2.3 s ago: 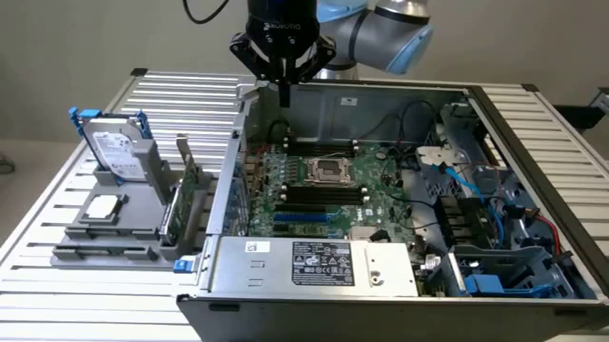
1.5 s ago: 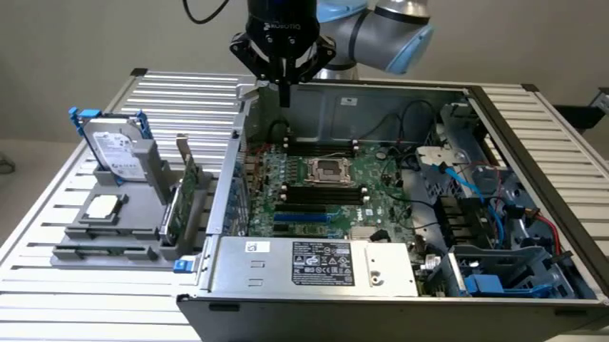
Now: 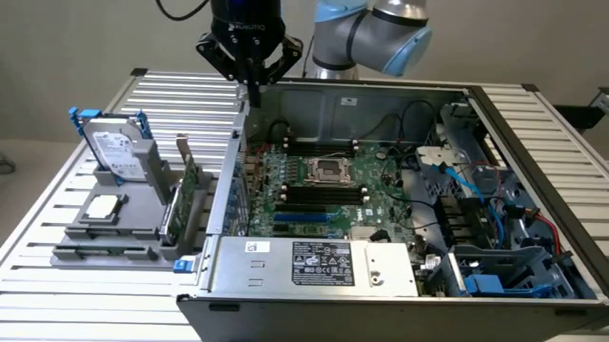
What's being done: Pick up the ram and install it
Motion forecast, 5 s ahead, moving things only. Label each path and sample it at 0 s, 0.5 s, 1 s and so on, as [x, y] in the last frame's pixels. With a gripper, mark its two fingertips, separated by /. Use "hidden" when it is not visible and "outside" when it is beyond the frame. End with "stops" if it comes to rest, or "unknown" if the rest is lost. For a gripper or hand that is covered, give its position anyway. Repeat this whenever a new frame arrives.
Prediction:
gripper: [258, 103]/[257, 102] [242, 104]/[241, 104] [225, 105]/[224, 105] [208, 107]/[207, 107] [191, 111]/[190, 111] [176, 118]/[175, 118] [161, 125]/[161, 125] [146, 132]/[145, 132] [131, 140]/[131, 140] [118, 149]/[117, 149] [106, 158]/[106, 158]

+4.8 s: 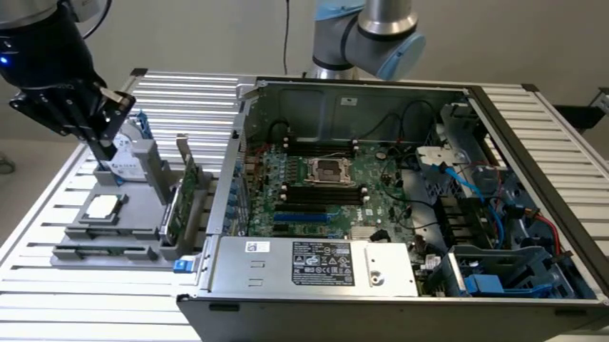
gripper: [110, 154]/[110, 154] [100, 163]/[99, 163] [91, 172]/[90, 172] [81, 179]/[81, 179] [81, 179]/[80, 179] [81, 179]/[80, 179] [81, 179]/[80, 179] [80, 179]/[80, 179] [81, 180]/[80, 180] stops

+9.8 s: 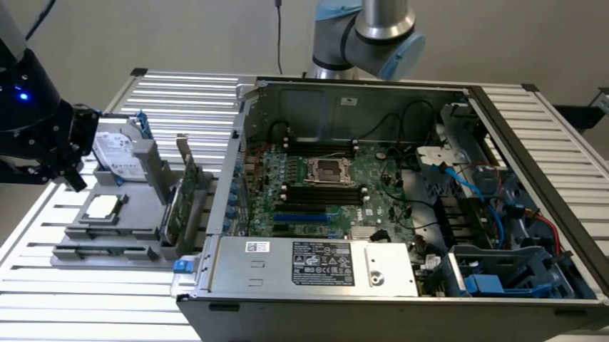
gripper: [78, 186]/[77, 187] [77, 187]/[77, 187] [76, 187]/[76, 188] [76, 188]/[76, 188] [76, 188]/[75, 189] [75, 189]/[75, 189] [74, 189]/[74, 190] [75, 187]/[73, 192] [79, 184]/[70, 200] [80, 192]/[71, 208] [82, 199]/[73, 215]

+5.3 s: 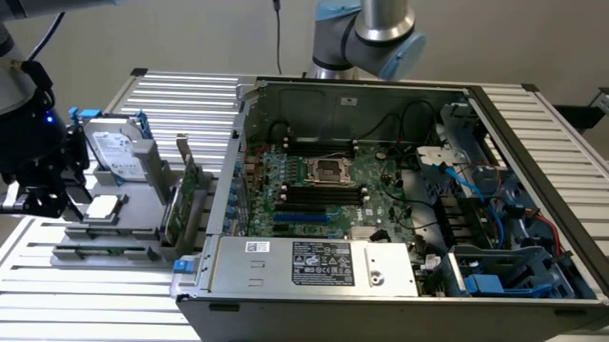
gripper: [83, 202]/[75, 219] [86, 206]/[78, 223] [89, 210]/[81, 227] [92, 215]/[85, 231] [94, 219]/[88, 235] [97, 223]/[91, 240] [100, 227]/[94, 244] [104, 233]/[98, 249] [108, 237]/[102, 254] stops

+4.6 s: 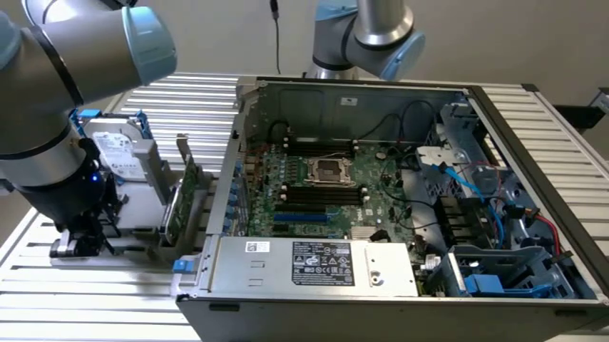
gripper: [112, 239]/[106, 255] [107, 239]/[102, 255] [110, 242]/[104, 258] [112, 244]/[106, 259] [113, 244]/[107, 260] [113, 245]/[107, 260] [113, 245]/[107, 261] [113, 245]/[107, 261] [112, 249]/[109, 257] stops

